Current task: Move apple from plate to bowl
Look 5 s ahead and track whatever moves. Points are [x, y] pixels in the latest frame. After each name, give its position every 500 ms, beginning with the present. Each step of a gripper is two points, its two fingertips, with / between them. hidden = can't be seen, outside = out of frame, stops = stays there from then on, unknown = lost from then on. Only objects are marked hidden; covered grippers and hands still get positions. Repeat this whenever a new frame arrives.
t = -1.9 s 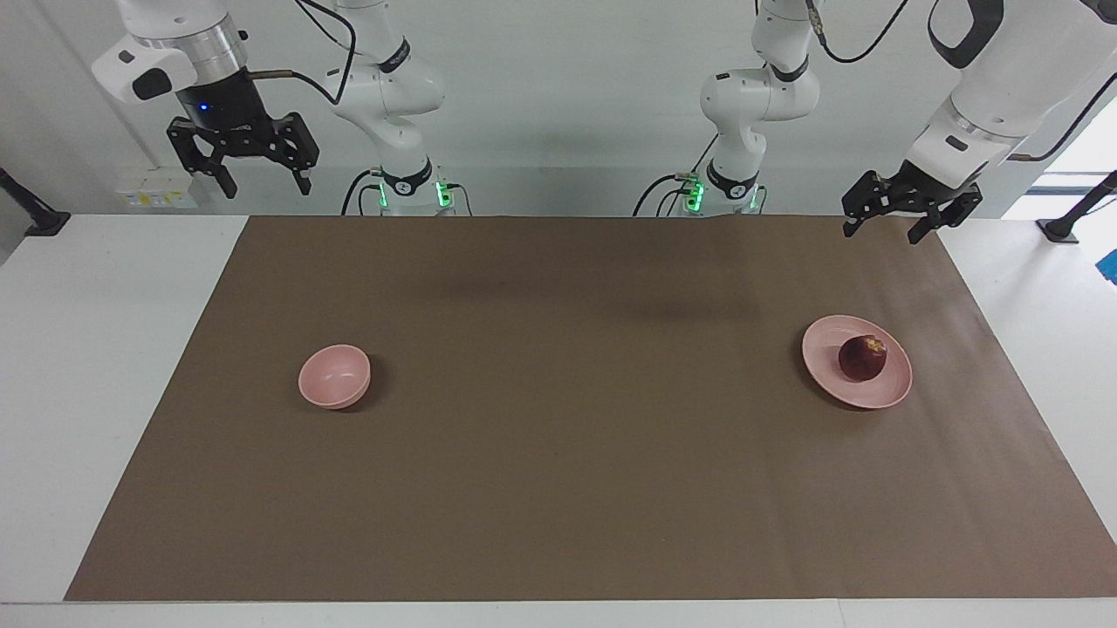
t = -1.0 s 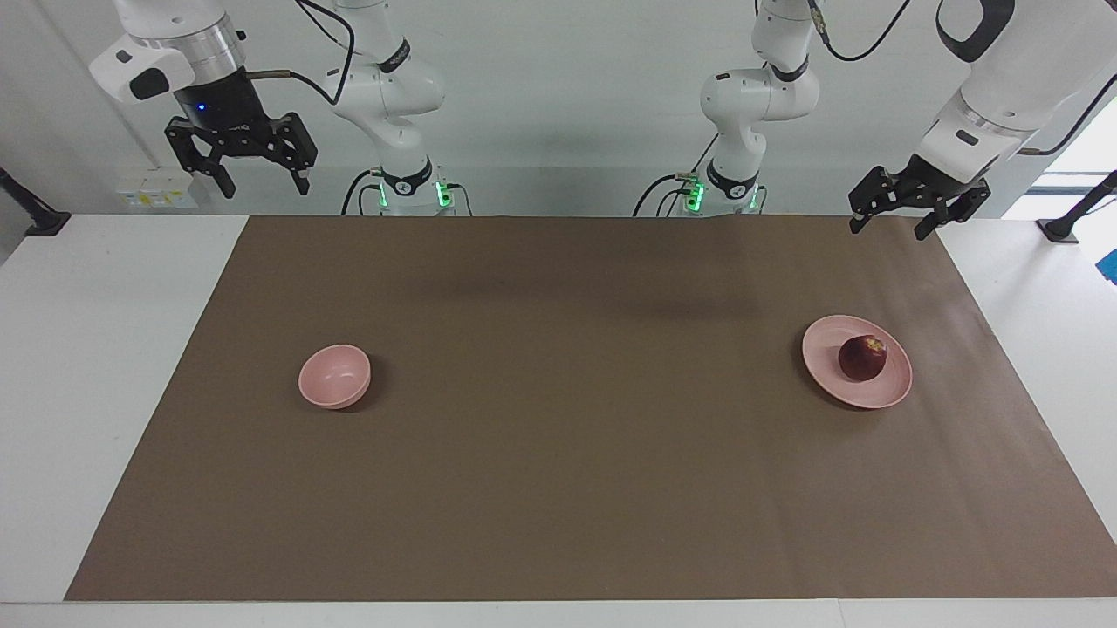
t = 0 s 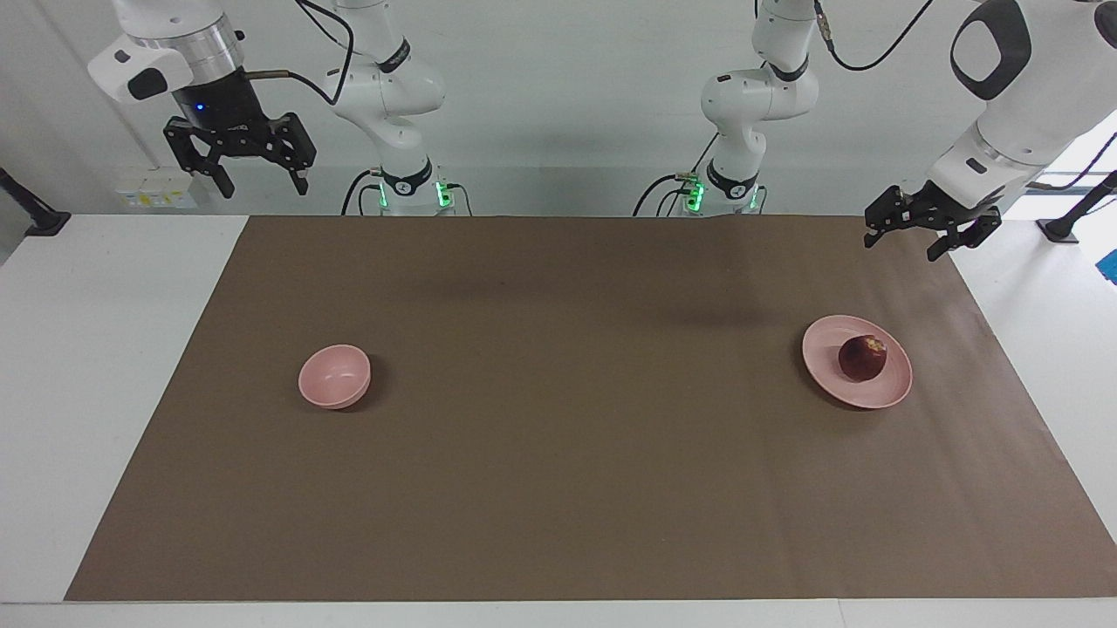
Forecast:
dark red apple: [862, 358] [862, 358] [862, 358] [862, 358] [862, 358] [864, 360] [866, 362] [871, 357] [847, 338] [776, 318] [694, 293]
robot's left gripper: [871, 244]/[930, 256] [870, 271]/[926, 287] [863, 302]/[916, 320] [847, 337]/[897, 355] [841, 347]/[889, 365] [841, 351]/[888, 368] [844, 359]/[883, 373] [850, 355]/[889, 366] [824, 335]/[863, 342] [751, 311]/[790, 323] [672, 287]/[707, 299]
robot's right gripper: [232, 192]/[300, 190] [228, 192]/[296, 191] [228, 192]/[296, 191] [229, 192]/[297, 191] [229, 192]/[297, 191] [234, 190]/[302, 189] [271, 203]/[334, 197] [309, 231]/[366, 218] [358, 243]/[404, 223] [398, 251]/[434, 221] [425, 267]/[450, 232]

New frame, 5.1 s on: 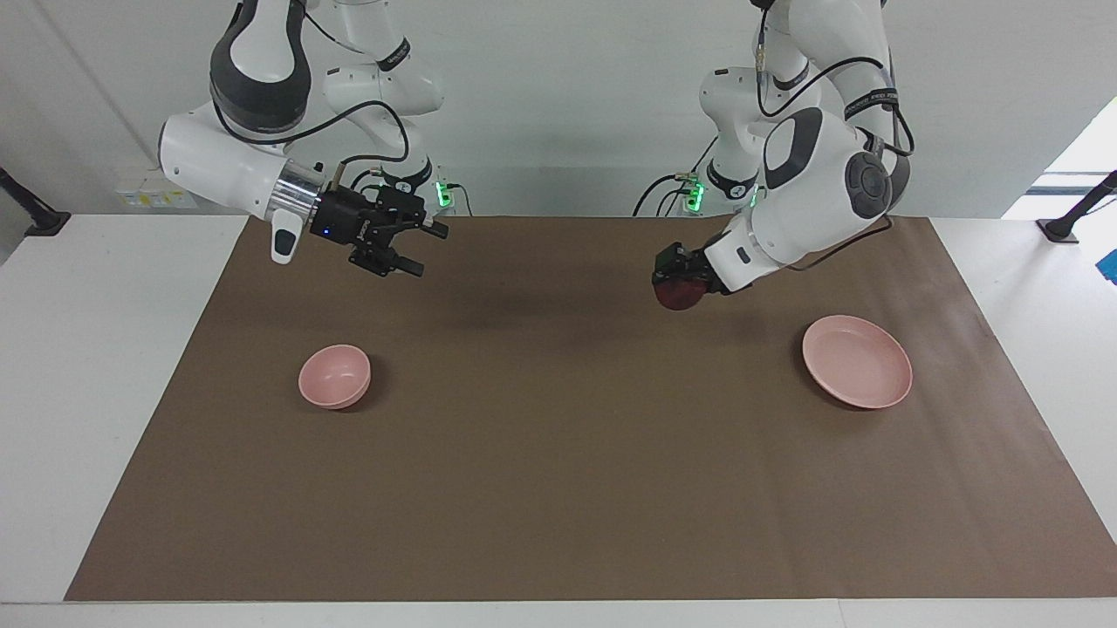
dark red apple: [679, 288] [615, 255] [569, 225] [534, 220] [502, 221] [471, 221] [448, 207] [437, 199] stops
robot's left gripper: [657, 281]/[692, 293] [590, 250]/[623, 256] [545, 219]/[575, 219] [516, 223]/[541, 214] [500, 246]/[517, 225] [454, 234]/[471, 212] [430, 219]/[447, 197] [417, 210]/[434, 189] stops
robot's right gripper: [424, 269]/[447, 235] [418, 269]/[439, 235] [415, 270]/[436, 236] [416, 270]/[437, 236] [423, 257]/[442, 223] [424, 245]/[435, 209] [440, 244]/[450, 209] [437, 228]/[443, 194] [433, 222]/[438, 187] stops

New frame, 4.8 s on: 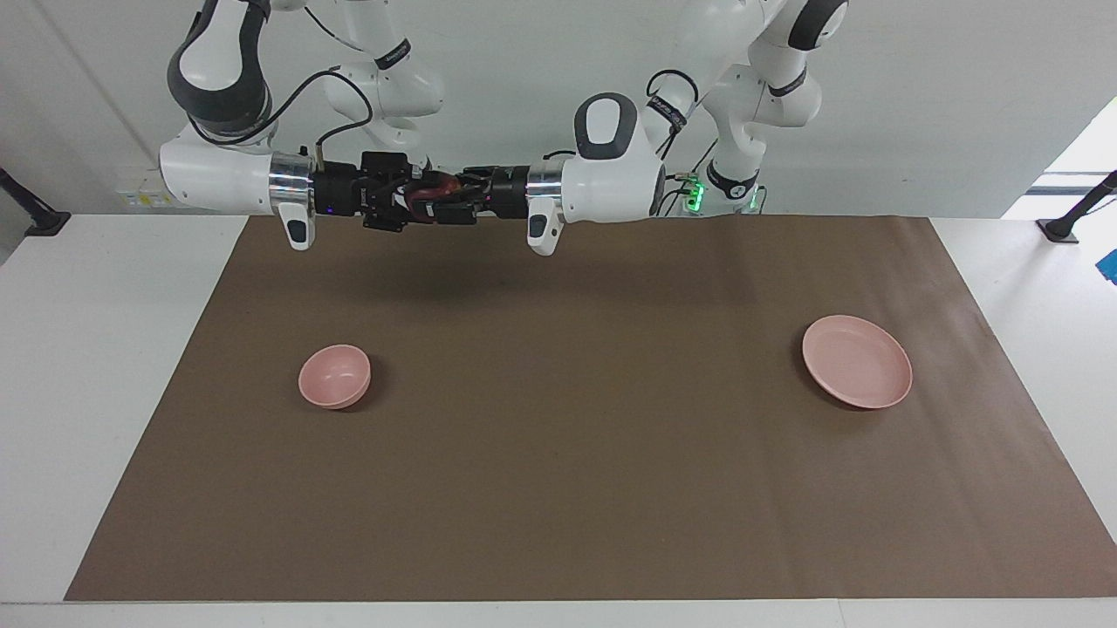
dark red apple: [433, 195] [433, 195] [433, 195] [431, 197] [417, 217] [385, 262] [371, 311] [349, 337] [336, 351] [336, 363] [331, 372]
robot's left gripper: [413, 205]/[430, 185] [413, 205]/[430, 185] [413, 206]/[430, 185] [415, 209]/[436, 184] [435, 230]/[457, 208] [483, 273]/[507, 250] [541, 297]/[573, 277] [616, 319]/[648, 295] [670, 322]/[705, 298] [736, 305]/[778, 286] [781, 296]/[825, 277]
robot's right gripper: [434, 216]/[440, 181] [435, 214]/[440, 179] [435, 211]/[441, 180] [435, 212]/[442, 181] [417, 225]/[432, 197] [368, 275]/[398, 253] [347, 324]/[390, 304] [315, 352]/[362, 334] [308, 357]/[354, 339] [308, 374]/[354, 354] [302, 383]/[347, 363]

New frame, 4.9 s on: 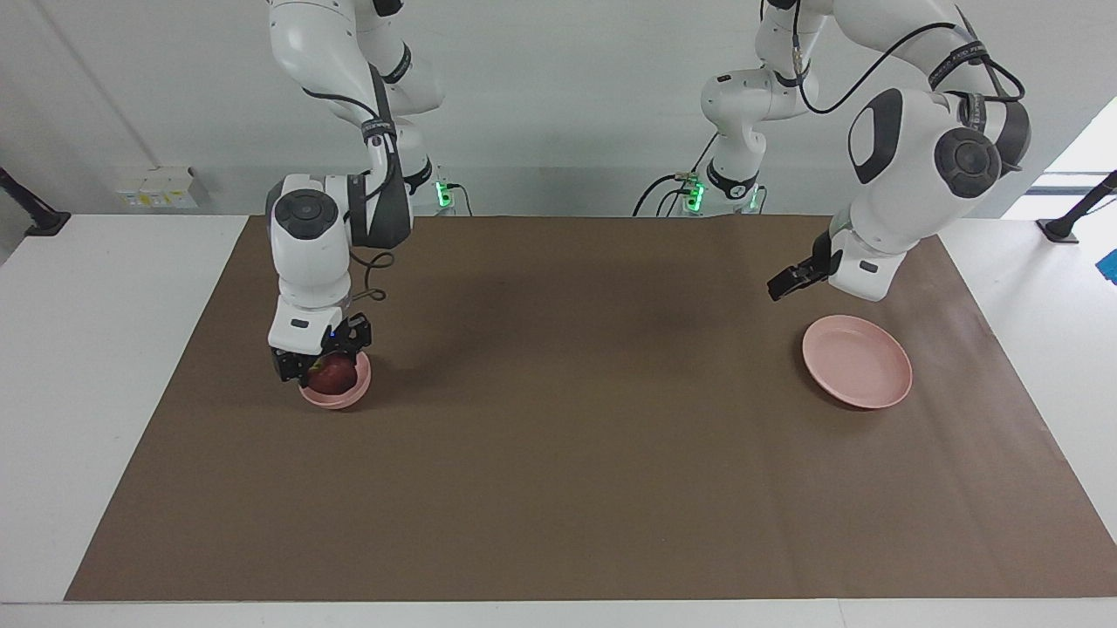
robot's left gripper: [775, 296]/[819, 277] [804, 303]/[846, 283] [800, 297]/[848, 286] [813, 291]/[867, 289] [824, 269]/[882, 268] [846, 241]/[905, 242] stops
robot's right gripper: [303, 382]/[348, 362] [299, 384]/[344, 365] [303, 385]/[346, 366] [303, 386]/[349, 366] [303, 386]/[353, 366] [295, 366]/[351, 354] [255, 283]/[320, 278] [218, 206]/[287, 204] [231, 200]/[299, 197] [236, 202]/[302, 198] [245, 203]/[311, 198]

